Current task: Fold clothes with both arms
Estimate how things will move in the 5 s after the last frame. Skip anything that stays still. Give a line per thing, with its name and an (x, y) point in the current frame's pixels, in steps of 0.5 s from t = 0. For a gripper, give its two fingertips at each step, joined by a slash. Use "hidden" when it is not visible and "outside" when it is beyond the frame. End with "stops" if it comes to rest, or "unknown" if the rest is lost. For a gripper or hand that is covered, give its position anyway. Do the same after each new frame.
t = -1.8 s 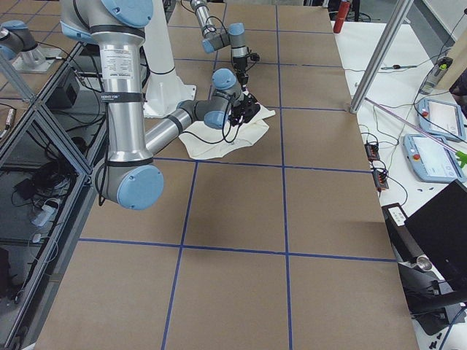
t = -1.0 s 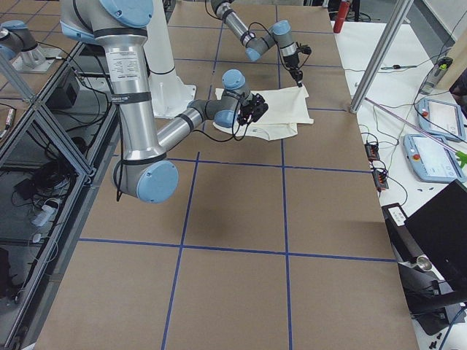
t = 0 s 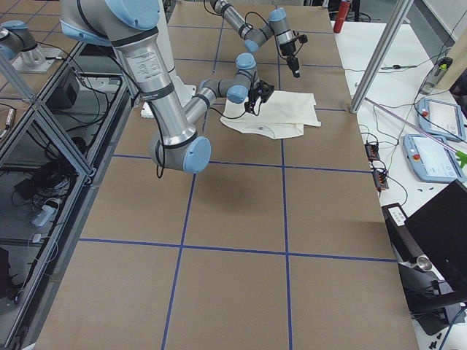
robot's left gripper: (296, 77)/(298, 78) (294, 76)/(296, 77) (293, 77)/(295, 78) (292, 77)/(294, 78) (292, 77)/(294, 78) (292, 77)/(294, 78) (292, 77)/(294, 77) (291, 76)/(293, 77) (288, 75)/(290, 76) stops
robot's right gripper: (262, 101)/(253, 114) (246, 103)/(243, 114) (228, 113)/(230, 122) (227, 120)/(230, 129) (233, 126)/(237, 135) (229, 139)/(233, 148) (240, 124)/(242, 134) (256, 122)/(255, 133) (273, 127)/(272, 138) (287, 130)/(286, 141) (272, 119)/(267, 131)

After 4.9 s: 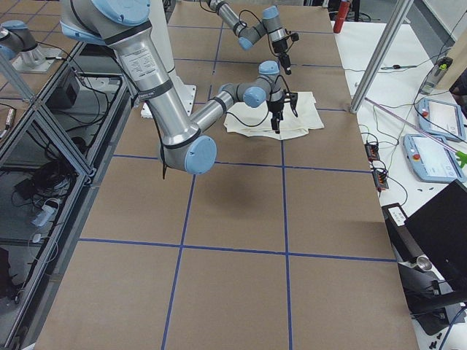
robot's left gripper: (287, 74)/(289, 74) (286, 72)/(288, 73) (285, 73)/(287, 74) (284, 74)/(286, 75) (284, 74)/(285, 75) (284, 74)/(285, 75) (281, 73)/(282, 74) (250, 74)/(253, 73) (221, 84)/(224, 85) (213, 89)/(216, 90) (216, 88)/(218, 90)
robot's right gripper: (275, 119)/(271, 132) (256, 114)/(246, 126) (246, 114)/(233, 123) (238, 119)/(226, 128) (235, 124)/(226, 131) (231, 127)/(230, 127) (230, 124)/(229, 124) (221, 118)/(221, 119) stops

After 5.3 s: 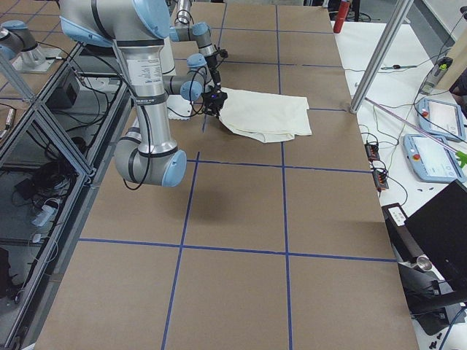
cream shirt: (264, 114) (264, 114) (264, 114) (261, 113) (256, 114) (254, 115) (258, 116) (262, 118) (264, 119) (269, 119) (274, 120)
robot's left gripper: (217, 88)/(220, 89) (219, 89)/(221, 90) (220, 90)/(220, 90) (222, 84)/(222, 84) (214, 77)/(214, 77) (213, 79)/(213, 79) (233, 76)/(233, 76) (250, 79)/(250, 79) (265, 83)/(265, 83) (275, 89)/(275, 89) (282, 90)/(282, 90)
robot's right gripper: (219, 118)/(218, 118) (219, 118)/(218, 119) (219, 118)/(218, 119) (217, 119)/(217, 119) (211, 110)/(211, 111) (216, 104)/(216, 104) (238, 105)/(238, 106) (252, 110)/(252, 110) (266, 117)/(266, 117) (280, 121)/(280, 121) (288, 122)/(287, 122)

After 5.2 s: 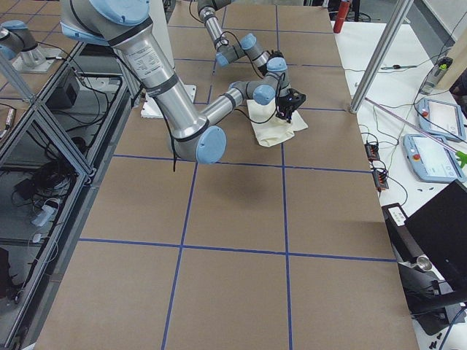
robot's left gripper: (283, 91)/(283, 91) (291, 87)/(291, 87) (295, 80)/(298, 82) (299, 73)/(302, 75) (305, 40)/(305, 43) outside/(302, 2) outside outside stops
robot's right gripper: (290, 122)/(289, 122) (301, 116)/(297, 120) (311, 112)/(302, 124) (312, 120)/(304, 133) (325, 145)/(320, 163) (317, 177)/(317, 200) (293, 185)/(294, 209) (287, 188)/(288, 212) (275, 196)/(276, 219) (269, 198)/(269, 221) (268, 199)/(268, 221)

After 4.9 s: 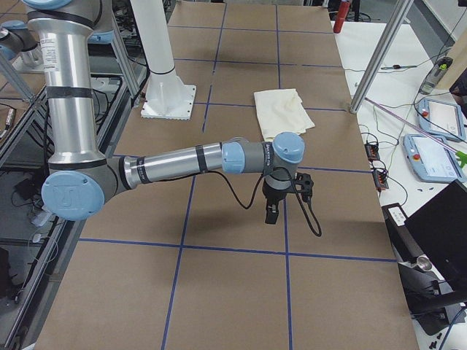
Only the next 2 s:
robot's right gripper: (268, 199)/(268, 222) (270, 199)/(271, 222) (271, 200)/(272, 222) (277, 192)/(278, 214) (279, 189)/(281, 211)

